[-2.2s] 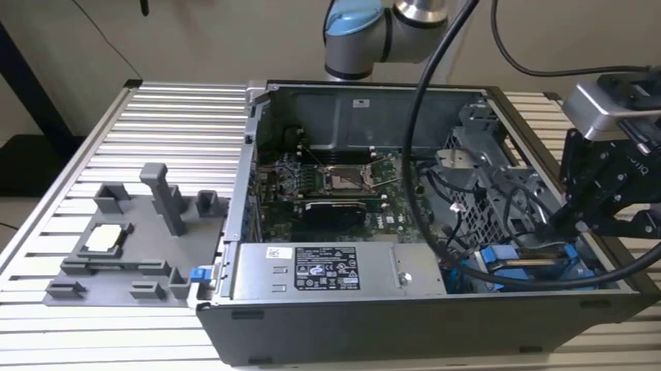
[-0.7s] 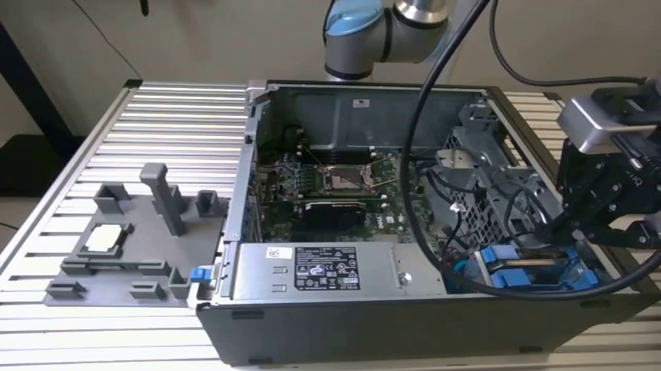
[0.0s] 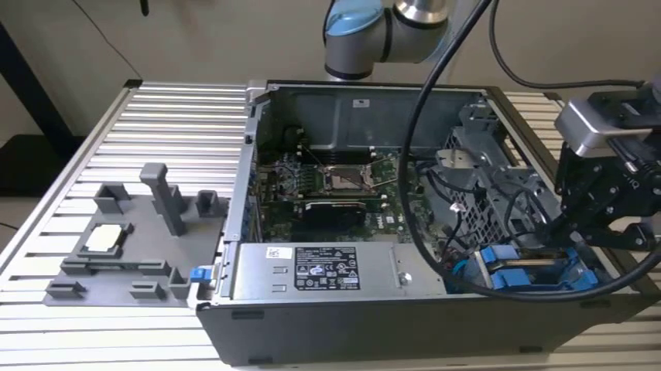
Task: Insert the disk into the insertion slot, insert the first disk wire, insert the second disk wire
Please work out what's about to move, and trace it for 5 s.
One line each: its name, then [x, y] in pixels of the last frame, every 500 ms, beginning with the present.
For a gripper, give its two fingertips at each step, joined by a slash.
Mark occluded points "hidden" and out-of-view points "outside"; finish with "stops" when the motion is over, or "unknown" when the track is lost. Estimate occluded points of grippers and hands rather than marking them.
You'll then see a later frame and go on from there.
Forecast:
gripper: [556, 232]/[561, 239] [555, 233]/[559, 241] [554, 235]/[558, 242] [553, 236]/[557, 243] [552, 237]/[556, 244] [551, 239]/[555, 246] [549, 241]/[553, 249] [548, 242]/[552, 249] [547, 240]/[553, 251] [554, 231]/[562, 244] [564, 220]/[572, 233]

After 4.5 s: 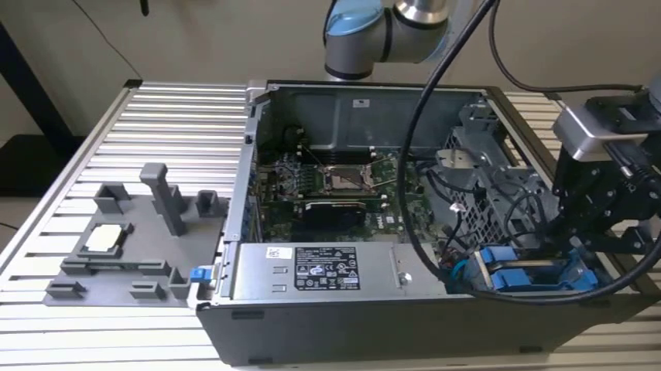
gripper: [554, 231]/[562, 244] [564, 220]/[572, 233] [569, 213]/[578, 227] [569, 213]/[578, 226] [561, 202]/[569, 215] [550, 188]/[558, 200] [543, 183]/[550, 194] [529, 183]/[536, 194] [513, 182]/[519, 193] [495, 180]/[500, 191] [482, 180]/[488, 191]

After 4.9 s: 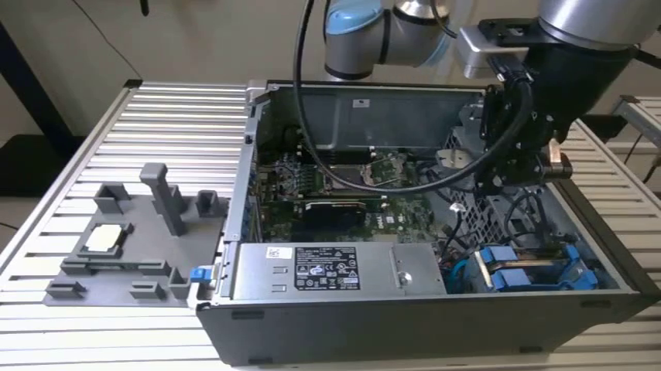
gripper: [483, 180]/[489, 191] [482, 180]/[487, 191] [482, 181]/[488, 192] [478, 183]/[484, 194] [477, 183]/[483, 194] [476, 185]/[482, 195] [473, 186]/[480, 196] [469, 185]/[476, 195] [470, 187]/[477, 197] stops

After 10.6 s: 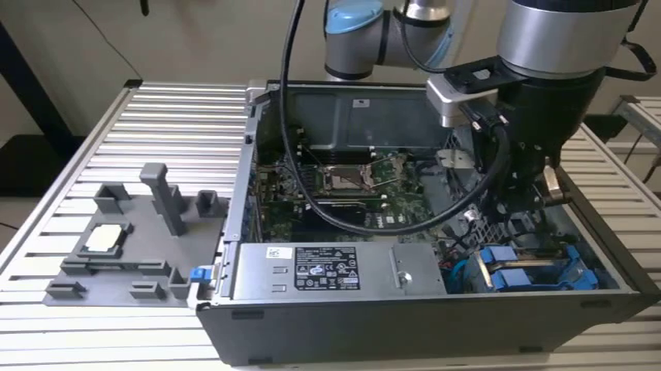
black disk wire with white tag: [469, 207] [475, 211] [481, 214] [484, 215] [487, 217] [490, 218] [493, 219] stops
gripper: [496, 215]/[499, 219] [505, 223]/[508, 227] [511, 223]/[514, 228] [517, 224]/[520, 228] [522, 224]/[526, 228] [529, 226]/[532, 230] [535, 229]/[539, 233] stops

